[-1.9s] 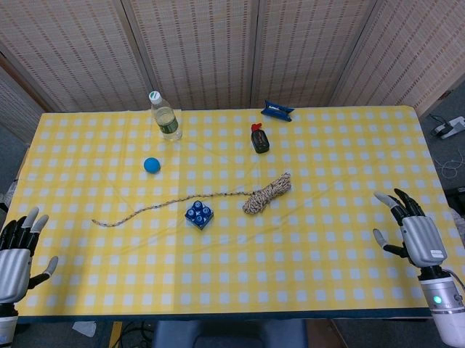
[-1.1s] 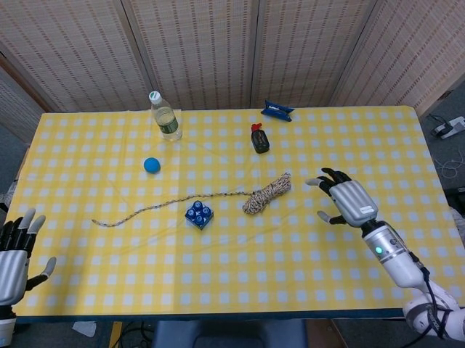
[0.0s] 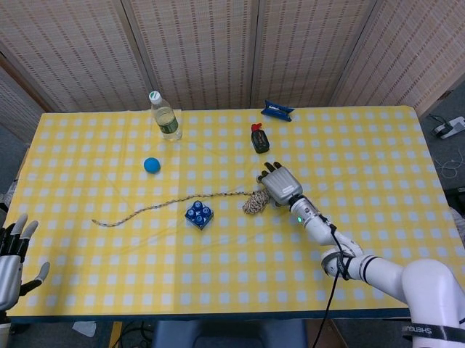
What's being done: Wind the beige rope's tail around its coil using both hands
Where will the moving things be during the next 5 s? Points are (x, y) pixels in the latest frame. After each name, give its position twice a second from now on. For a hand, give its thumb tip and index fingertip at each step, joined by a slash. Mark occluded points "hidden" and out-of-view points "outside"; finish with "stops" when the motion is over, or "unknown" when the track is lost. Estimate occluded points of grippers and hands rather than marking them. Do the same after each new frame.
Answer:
left robot hand: (48, 264)/(36, 222) (47, 265)/(36, 223) (46, 263)/(35, 222) (54, 241)/(49, 207) (70, 223)/(70, 199) (95, 217)/(97, 202) (114, 221)/(116, 207) (125, 221)/(126, 211) (127, 221)/(128, 213) (125, 222)/(127, 216) (125, 221)/(126, 217)
right robot hand: (272, 202)/(258, 179) (272, 203)/(260, 182) (271, 203)/(261, 184) (276, 197)/(269, 181) (279, 194)/(273, 179) (273, 195)/(267, 180) (270, 196)/(265, 181) (271, 197)/(266, 182) stops

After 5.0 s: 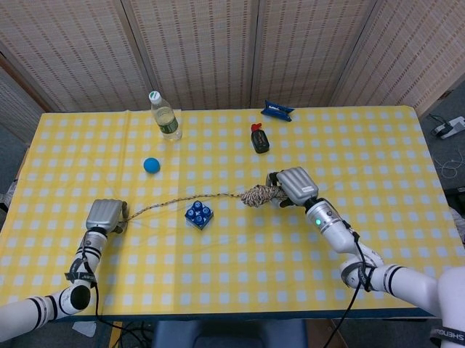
beige coiled rope: (256, 195) (256, 195) (257, 192) (256, 188) (257, 182) (238, 178) (201, 181) (188, 185) (182, 196) (197, 194) (222, 177)
left robot hand: (125, 221)/(126, 217) (124, 220)/(125, 216) (119, 217)/(119, 213) (115, 208)/(113, 205) (119, 200)/(115, 198) (132, 186)/(126, 183) (171, 194)/(165, 190) (185, 186)/(179, 181) (171, 165)/(165, 162) (145, 160)/(140, 158) (124, 172)/(120, 170)
right robot hand: (272, 199)/(268, 185) (272, 199)/(268, 185) (274, 197)/(269, 182) (274, 192)/(270, 177) (275, 186)/(271, 170) (257, 181)/(251, 164) (215, 184)/(209, 167) (201, 188)/(193, 171) (195, 202)/(186, 183) (212, 202)/(200, 179) (238, 188)/(226, 159)

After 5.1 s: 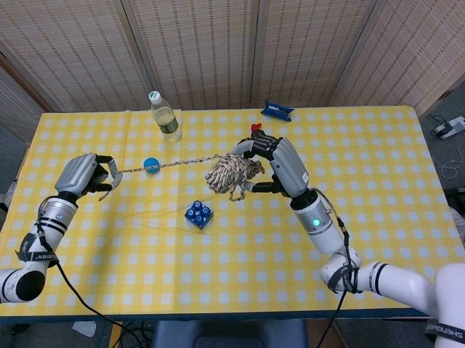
beige coiled rope: (227, 173) (239, 157) (226, 156) (204, 159) (193, 171) (185, 191) (197, 191) (208, 177) (217, 162) (208, 156) (195, 156)
left robot hand: (121, 175)/(116, 173) (113, 183)/(108, 182) (127, 180)/(122, 178) (165, 187)/(158, 184) (192, 186)/(187, 181) (183, 169)/(177, 165) (146, 159)/(141, 157) (132, 175)/(128, 173) (124, 181)/(120, 178) (129, 176)/(124, 173) (165, 193)/(161, 188)
right robot hand: (244, 185)/(232, 154) (256, 170)/(246, 140) (240, 169)/(234, 143) (218, 171)/(212, 147) (202, 180)/(195, 156) (199, 198)/(188, 177) (213, 201)/(198, 175) (219, 189)/(209, 159) (227, 175)/(219, 146) (222, 169)/(218, 142) (207, 170)/(204, 143)

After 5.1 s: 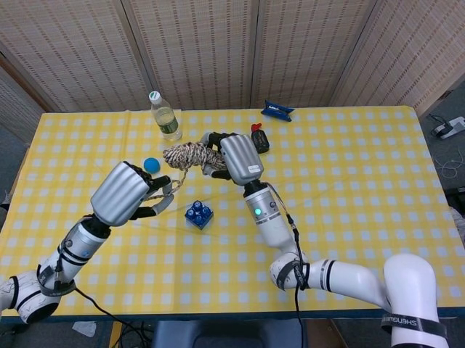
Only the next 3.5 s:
beige coiled rope: (193, 157) (181, 176) (176, 196) (178, 200) (184, 192) (198, 184) (223, 179) (242, 178)
left robot hand: (172, 196)/(168, 191) (186, 191)/(182, 186) (170, 174)/(165, 170) (150, 169)/(145, 165) (140, 179)/(142, 157) (125, 187)/(129, 149) (89, 195)/(87, 155) (59, 222)/(52, 185)
right robot hand: (204, 170)/(201, 144) (191, 185)/(184, 160) (188, 203)/(177, 180) (193, 208)/(183, 184) (197, 201)/(189, 177) (210, 193)/(203, 169) (233, 189)/(228, 165) (252, 188)/(246, 164)

